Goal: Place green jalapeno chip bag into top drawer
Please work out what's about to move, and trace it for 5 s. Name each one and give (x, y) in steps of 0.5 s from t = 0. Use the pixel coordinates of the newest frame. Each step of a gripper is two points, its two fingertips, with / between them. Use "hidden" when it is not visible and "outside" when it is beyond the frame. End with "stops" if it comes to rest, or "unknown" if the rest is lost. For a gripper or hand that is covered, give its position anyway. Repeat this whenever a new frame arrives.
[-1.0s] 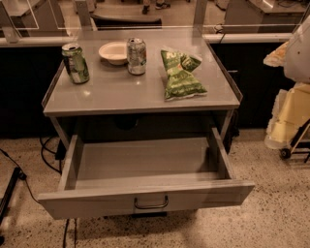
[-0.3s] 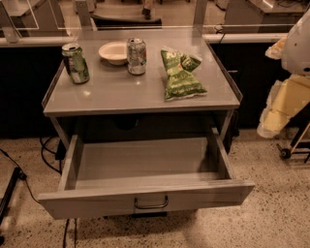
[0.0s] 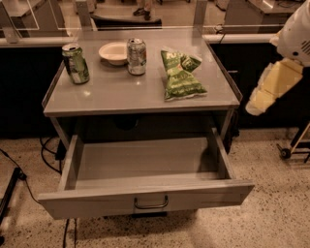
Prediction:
green jalapeno chip bag: (182, 75) (182, 75) (182, 75) (182, 75) (182, 75) (182, 75) (181, 75) (181, 74) (179, 71) (186, 65) (194, 60)
robot gripper with yellow fingers: (252, 111)/(271, 41) (235, 92)/(264, 35) (220, 74)/(249, 29) (203, 76)/(229, 35) (186, 77)/(208, 41) (173, 81)/(191, 48) (169, 86)/(186, 55) (169, 86)/(182, 61) (175, 80)/(179, 69) (186, 75)/(190, 63) (197, 71)/(201, 57)

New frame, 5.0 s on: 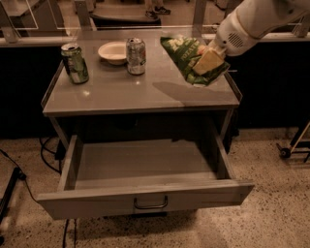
green jalapeno chip bag: (194, 60) (199, 69) (195, 78) (188, 103) (183, 128) (174, 140) (166, 151) (160, 158) (155, 165) (155, 165) (153, 168)
robot gripper with yellow fingers: (197, 71)/(201, 57) (207, 80)/(213, 65) (205, 88)/(209, 73) (199, 111)/(203, 97) (194, 136)/(196, 121) (185, 147)/(187, 133) (176, 157)/(178, 144) (171, 163)/(172, 150) (166, 170)/(166, 157) (165, 170)/(166, 157) (169, 177)/(166, 146)

